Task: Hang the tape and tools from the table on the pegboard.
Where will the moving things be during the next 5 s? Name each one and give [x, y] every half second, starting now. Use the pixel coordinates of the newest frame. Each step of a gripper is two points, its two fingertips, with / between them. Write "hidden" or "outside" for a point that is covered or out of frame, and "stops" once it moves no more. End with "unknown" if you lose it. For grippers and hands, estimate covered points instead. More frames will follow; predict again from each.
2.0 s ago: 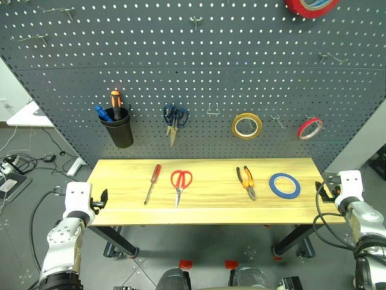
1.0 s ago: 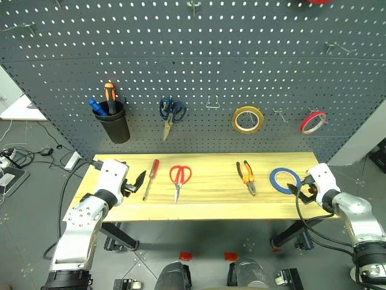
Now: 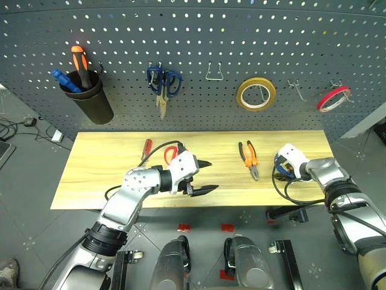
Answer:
blue tape roll: [289, 164] [294, 160] [302, 129] [296, 110] [288, 97] [290, 96] [294, 94] stops
orange-handled pliers: [250, 159] [252, 160] [250, 159] [249, 158] [247, 158] [246, 156] [244, 150] [237, 136] [230, 123] [204, 48] [199, 26]
red-handled screwdriver: [144, 159] [147, 159] [145, 159] [144, 160] [142, 160] [140, 159] [139, 157] stops
left gripper: [212, 164]/[220, 185] [217, 161]/[226, 182] [229, 122]/[241, 144] [233, 119]/[245, 141] [213, 146]/[220, 167] [188, 173]/[192, 195] [185, 165]/[192, 185] [173, 151]/[186, 169] [162, 138]/[180, 153] [166, 116]/[186, 130] [168, 102]/[188, 115]
right gripper: [275, 175]/[294, 164] [287, 177]/[292, 170] [281, 145]/[286, 141] [276, 124]/[284, 119] [254, 136]/[273, 127] [231, 160]/[250, 155] [233, 153]/[248, 150] [228, 141]/[241, 138] [224, 129]/[233, 126] [196, 57]/[209, 53] [189, 38]/[204, 33]

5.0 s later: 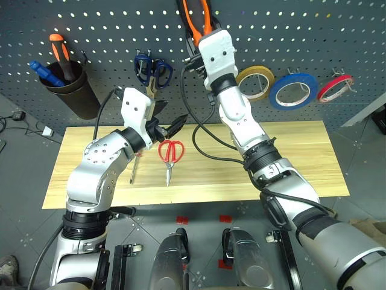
blue tape roll: [293, 91] [297, 92] [299, 92] [300, 92] [301, 93] [298, 93] [299, 93] [299, 92] [302, 92] [296, 92] [291, 90]
orange-handled pliers: [200, 27] [209, 41] [217, 53] [217, 53] [218, 53] [219, 54] [217, 54] [215, 54] [218, 53] [215, 53] [209, 53]
red-handled scissors: [171, 159] [171, 159] [173, 158] [174, 158] [174, 158] [175, 158] [175, 158] [175, 155] [173, 138] [155, 106] [150, 86]
left gripper: [168, 101]/[188, 115] [166, 105]/[187, 118] [165, 111]/[188, 125] [155, 160]/[180, 162] [161, 171]/[184, 173] [165, 166]/[183, 167] [169, 166]/[175, 166] [168, 163]/[173, 164] [164, 150]/[168, 151] [145, 122]/[150, 123] [140, 106]/[147, 108]
right gripper: [190, 39]/[204, 34] [197, 56]/[217, 51] [200, 76]/[230, 69] [195, 143]/[216, 129] [195, 171]/[212, 153] [198, 176]/[213, 157] [197, 178]/[212, 158] [197, 173]/[213, 150] [199, 164]/[217, 132] [204, 136]/[229, 107] [200, 127]/[225, 97]

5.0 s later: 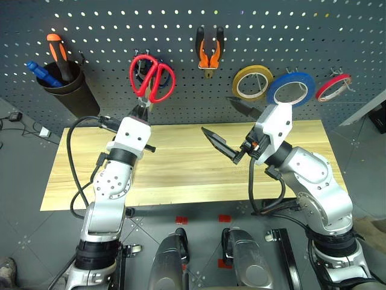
blue tape roll: [291, 90] [289, 90] [291, 90] [295, 86] [293, 85] [286, 88] [283, 94] [274, 95] [269, 97] [264, 100] [261, 104]
orange-handled pliers: [209, 53] [209, 53] [209, 53] [209, 46] [206, 44] [204, 49] [207, 57] [194, 62] [191, 67] [189, 72] [188, 79]
red-handled scissors: [150, 86] [148, 85] [148, 86] [145, 81] [144, 81] [142, 84] [147, 88] [137, 95] [136, 99] [136, 103] [138, 108]
red-handled screwdriver: [136, 156] [136, 156] [137, 156] [134, 153] [136, 153] [121, 150] [67, 74] [21, 24] [39, 51] [57, 78] [74, 101]
left gripper: [140, 105]/[145, 106] [139, 130]/[171, 134] [118, 149]/[145, 150] [122, 146]/[145, 146] [134, 146]/[141, 147] [122, 143]/[128, 145] [63, 75]/[72, 76] [16, 3]/[27, 4] [13, 12]/[43, 16] [11, 21]/[59, 28] [49, 36]/[106, 50]
right gripper: [201, 127]/[226, 97] [191, 128]/[215, 99] [181, 143]/[203, 120] [164, 154]/[183, 127] [162, 163]/[178, 133] [176, 159]/[191, 130] [177, 135]/[198, 108] [175, 111]/[202, 91] [168, 110]/[195, 87] [162, 109]/[188, 84] [160, 110]/[186, 85]

